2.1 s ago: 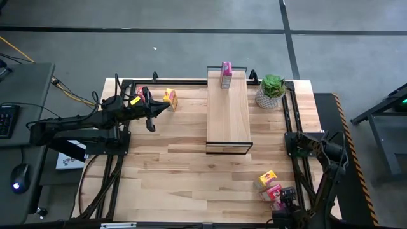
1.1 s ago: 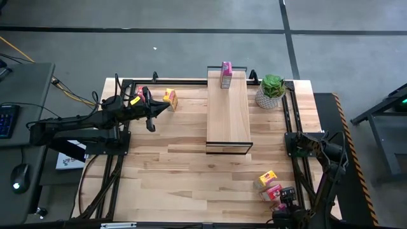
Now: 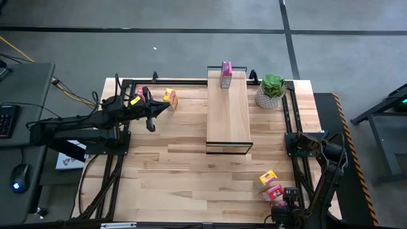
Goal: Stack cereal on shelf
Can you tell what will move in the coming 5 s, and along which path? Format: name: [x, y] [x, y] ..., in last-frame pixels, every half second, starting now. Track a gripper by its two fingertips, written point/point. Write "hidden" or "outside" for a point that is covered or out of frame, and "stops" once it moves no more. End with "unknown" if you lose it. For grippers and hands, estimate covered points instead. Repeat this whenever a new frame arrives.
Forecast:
pink cereal box: [279, 207] hidden hidden hidden hidden hidden [231, 168] [228, 103] [245, 82] stops
robot's right gripper: [286, 213]/[286, 199] [282, 212]/[286, 199] [275, 208]/[285, 199] [279, 213]/[288, 202] [281, 211]/[286, 204] [265, 222]/[269, 217] [218, 154]/[221, 148] [225, 92]/[229, 89] [246, 77]/[250, 75] [248, 83]/[253, 82] [247, 81]/[251, 81]

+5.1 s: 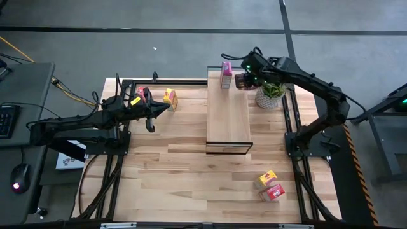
robot's right gripper: [246, 82]/[250, 81] [244, 82]/[248, 81] [240, 82]/[247, 81] [236, 79]/[244, 77] [239, 76]/[248, 74] [255, 79]/[263, 76] [251, 85]/[251, 85] [248, 84]/[248, 84] [246, 86]/[246, 86] [243, 85]/[243, 85] [242, 86]/[242, 86]

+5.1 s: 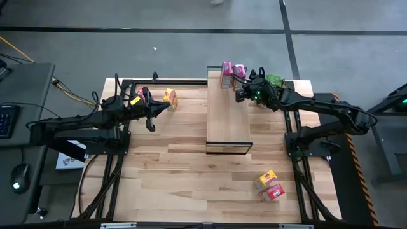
robot's left gripper: [170, 104]/[170, 104] [170, 104]/[170, 104] [170, 104]/[170, 104] [170, 104]/[170, 104] [169, 106]/[169, 107] [166, 106]/[166, 106] [166, 104]/[166, 105] [168, 100]/[168, 100] [166, 86]/[172, 91] [164, 84]/[173, 89] [167, 93]/[175, 97]
robot's right gripper: [242, 86]/[242, 86] [240, 85]/[240, 85] [237, 87]/[237, 87] [238, 86]/[238, 86] [239, 92]/[239, 92] [249, 106]/[249, 106] [244, 110]/[244, 110] [244, 110]/[246, 103] stops

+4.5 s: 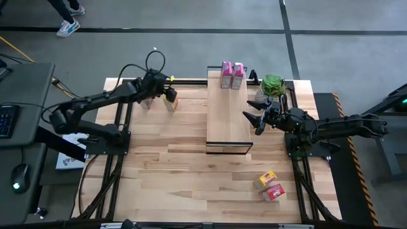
yellow cereal box: [170, 100] [170, 100] [170, 100] [177, 97] [191, 94] [219, 100] [226, 97] [225, 98] [226, 99] stops
robot's left gripper: [164, 84]/[173, 89] [167, 93]/[175, 97] [167, 96]/[174, 100] [172, 94]/[175, 96] [189, 94]/[191, 99] [217, 97]/[219, 103] [225, 93]/[226, 99] [226, 95]/[228, 103] [228, 90]/[230, 99] [226, 90]/[229, 99] [226, 93]/[228, 102]

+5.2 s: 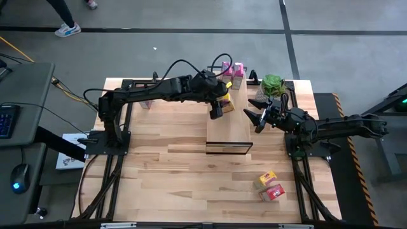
robot's left gripper: [226, 93]/[227, 102] [225, 93]/[226, 102] [225, 92]/[227, 101] [225, 89]/[228, 101] [216, 86]/[219, 100] [199, 86]/[205, 97] [206, 88]/[211, 97] [209, 92]/[209, 93] [207, 95]/[207, 95] [212, 98]/[212, 98] [223, 100]/[223, 100]
robot's right gripper: [244, 109]/[248, 100] [244, 109]/[248, 100] [244, 109]/[248, 100] [244, 109]/[248, 100] [244, 109]/[248, 100] [245, 108]/[248, 99] [243, 113]/[244, 107] [243, 111]/[243, 110] [232, 109]/[232, 109] [230, 107]/[230, 107] [232, 106]/[232, 106]

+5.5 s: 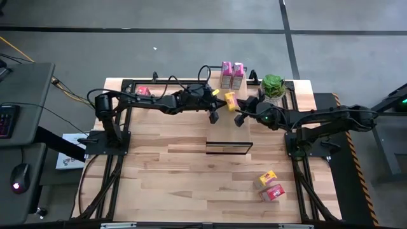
robot's left gripper: [226, 103]/[226, 103] [226, 94]/[226, 94] [226, 96]/[226, 96] [219, 97]/[219, 97] [217, 101]/[217, 101] [218, 100]/[218, 100] [218, 100]/[218, 100] [216, 96]/[216, 96] [213, 96]/[213, 96] [217, 105]/[217, 105] [216, 107]/[216, 107]
robot's right gripper: [235, 101]/[235, 101] [235, 100]/[235, 100] [234, 100]/[234, 100] [239, 101]/[239, 101] [233, 98]/[233, 98] [230, 101]/[230, 101] [233, 102]/[233, 102] [236, 109]/[236, 109] [247, 101]/[247, 101] [250, 101]/[250, 101] [250, 102]/[250, 102]

